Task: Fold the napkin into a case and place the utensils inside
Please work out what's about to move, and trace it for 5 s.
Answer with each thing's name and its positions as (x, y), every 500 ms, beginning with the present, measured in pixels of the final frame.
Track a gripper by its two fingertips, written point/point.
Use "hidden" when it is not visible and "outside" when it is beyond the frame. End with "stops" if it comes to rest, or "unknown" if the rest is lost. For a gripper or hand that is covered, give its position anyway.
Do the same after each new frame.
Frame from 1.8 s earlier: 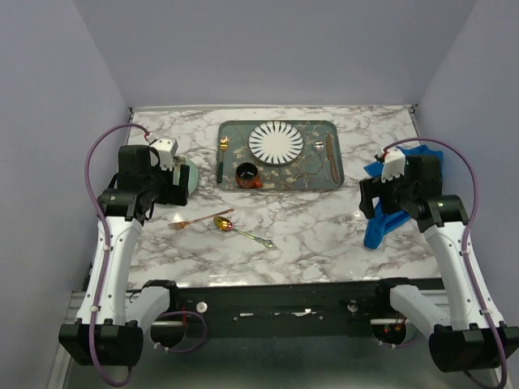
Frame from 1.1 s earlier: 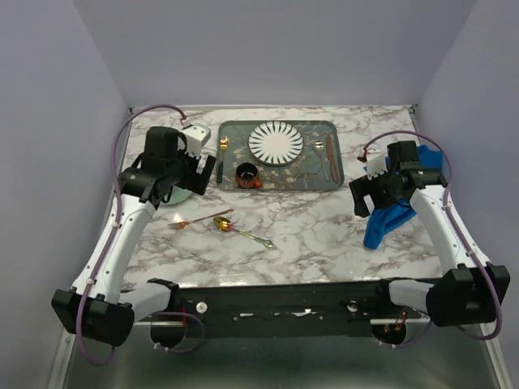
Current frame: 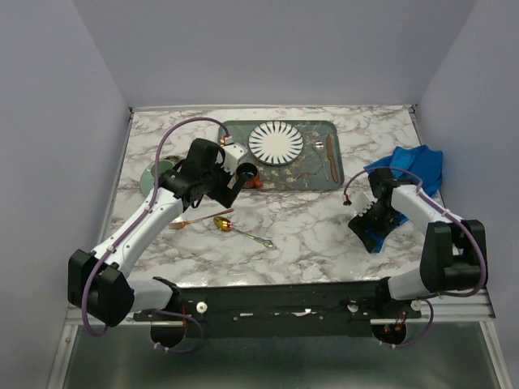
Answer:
blue cloth napkin: (402, 190) (384, 196) (366, 203) (357, 207) (357, 207) (357, 207) (357, 206) (357, 206) (356, 206) (354, 208) (352, 210)
robot's left gripper: (215, 180)/(236, 196) (216, 179)/(237, 195) (224, 179)/(245, 193) (244, 198)/(261, 208) (264, 232)/(276, 244) (281, 228)/(286, 237) (278, 229)/(278, 229) (277, 229)/(277, 229) (277, 228)/(277, 228) (269, 208)/(273, 218) (309, 170)/(318, 199)
robot's right gripper: (370, 251)/(383, 237) (372, 249)/(372, 249) (323, 219)/(323, 219) (331, 206)/(338, 199) (364, 219)/(370, 215) (357, 228)/(362, 225) (360, 188)/(375, 185) (368, 185)/(387, 185) (370, 182)/(372, 182) (367, 172)/(367, 172) (353, 191)/(353, 191)

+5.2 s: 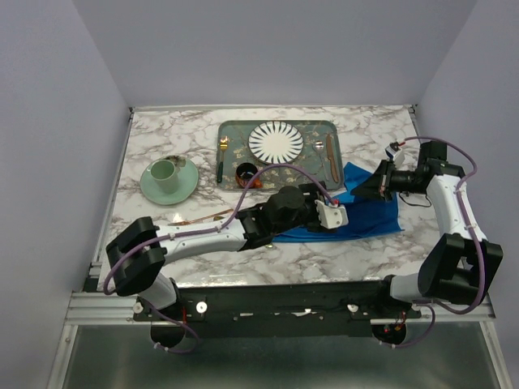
blue cloth napkin: (351, 211) (351, 211) (351, 212) (351, 213) (344, 214) (338, 214) (337, 215) (337, 215) (337, 216) (340, 218) (345, 216)
robot's left gripper: (326, 186)/(332, 212) (342, 200)/(345, 209) (342, 202)/(342, 202) (341, 197)/(341, 197) (341, 201)/(341, 201) (337, 206)/(337, 206) (340, 213)/(340, 213) (341, 214)/(341, 214) (341, 215)/(341, 215) (299, 183)/(305, 201) (247, 208)/(261, 222)
robot's right gripper: (352, 192)/(352, 192) (350, 194)/(350, 194) (350, 194)/(350, 194) (350, 194)/(350, 194) (357, 193)/(371, 181) (356, 221)/(366, 192) (352, 218)/(356, 196) (344, 216)/(345, 198) (342, 209)/(343, 206) (353, 189)/(353, 189) (362, 171)/(362, 171)

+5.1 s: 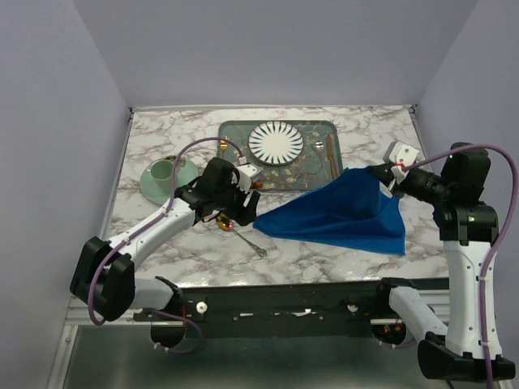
blue cloth napkin: (346, 215) (349, 216) (348, 213) (348, 204) (349, 184) (355, 155) (357, 180) (345, 203) (333, 209) (334, 204) (335, 199)
robot's left gripper: (242, 207)/(257, 218) (246, 214)/(259, 223) (256, 215)/(265, 221) (261, 219)/(262, 219) (268, 148)/(268, 148) (254, 129)/(254, 129) (233, 137)/(233, 137) (256, 136)/(256, 136) (259, 142)/(259, 142) (259, 140)/(259, 140) (260, 137)/(260, 137)
robot's right gripper: (367, 167)/(367, 167) (367, 168)/(367, 168) (367, 168)/(367, 168) (370, 160)/(370, 160) (410, 118)/(410, 118) (461, 91)/(461, 91) (482, 133)/(482, 133) (444, 123)/(444, 123) (396, 136)/(396, 136) (381, 141)/(381, 141) (385, 127)/(385, 127)

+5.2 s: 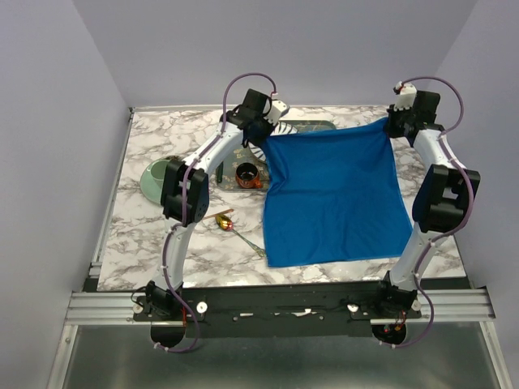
blue cloth napkin: (335, 197) (335, 199) (339, 202) (340, 207) (341, 215) (341, 223) (341, 226) (341, 227) (341, 227) (341, 227) (342, 222)
robot's left gripper: (261, 141)/(261, 141) (264, 144)/(264, 144) (272, 154)/(272, 154) (267, 155)/(267, 155) (266, 197)/(266, 197) (272, 220)/(272, 220) (274, 236)/(274, 236) (269, 241)/(269, 241) (268, 243)/(268, 243) stops
robot's right gripper: (385, 129)/(385, 129) (384, 134)/(384, 134) (401, 134)/(401, 134) (406, 133)/(406, 133) (399, 154)/(399, 154) (404, 183)/(404, 183) (402, 198)/(404, 197) (396, 214)/(402, 210) (399, 224)/(399, 224) stops

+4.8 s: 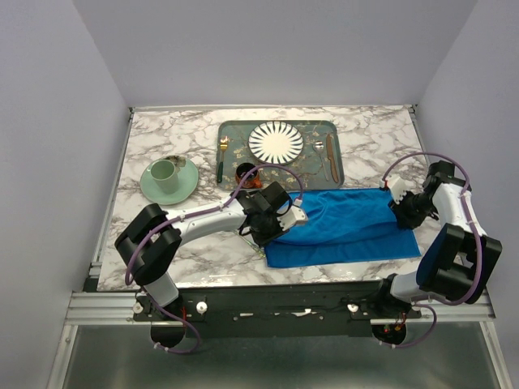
blue cloth napkin: (341, 227) (342, 204) (342, 178) (343, 160) (340, 192) (326, 208) (328, 211) (330, 214) (330, 215) (332, 221) (332, 224)
robot's left gripper: (268, 245)/(268, 245) (267, 234)/(267, 234) (264, 129)/(264, 129) (215, 123)/(215, 123) (229, 124)/(229, 124) (254, 129)/(254, 129) (260, 137)/(260, 137) (257, 180)/(257, 180) (264, 188)/(264, 188) (258, 235)/(258, 235) (260, 252)/(260, 252)
robot's right gripper: (399, 226)/(401, 224) (406, 208)/(406, 208) (477, 98)/(477, 98) (504, 111)/(504, 111) (464, 117)/(464, 117) (411, 143)/(411, 143) (406, 142)/(406, 142) (404, 175)/(404, 175) (413, 175)/(413, 175) (398, 226)/(398, 226) (400, 246)/(400, 246)

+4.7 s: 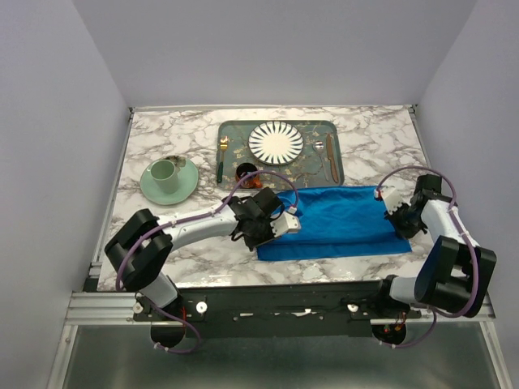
blue cloth napkin: (332, 223) (332, 226) (339, 204) (339, 202) (333, 222) (336, 227) (338, 233) (338, 237) stops
robot's left gripper: (259, 246)/(259, 246) (262, 261)/(262, 261) (272, 208)/(272, 208) (271, 125)/(271, 125) (259, 221)/(259, 221) (263, 243)/(263, 243) (266, 243)/(266, 243) (270, 263)/(270, 263) (270, 267)/(270, 267) (271, 267)/(271, 267) (268, 264)/(268, 275)
robot's right gripper: (399, 236)/(399, 236) (407, 249)/(407, 249) (435, 199)/(435, 199) (433, 140)/(433, 140) (399, 233)/(399, 233) (404, 239)/(404, 239) (410, 234)/(410, 234) (411, 246)/(411, 246) (411, 248)/(411, 248) (413, 246)/(413, 246) (412, 243)/(419, 232)

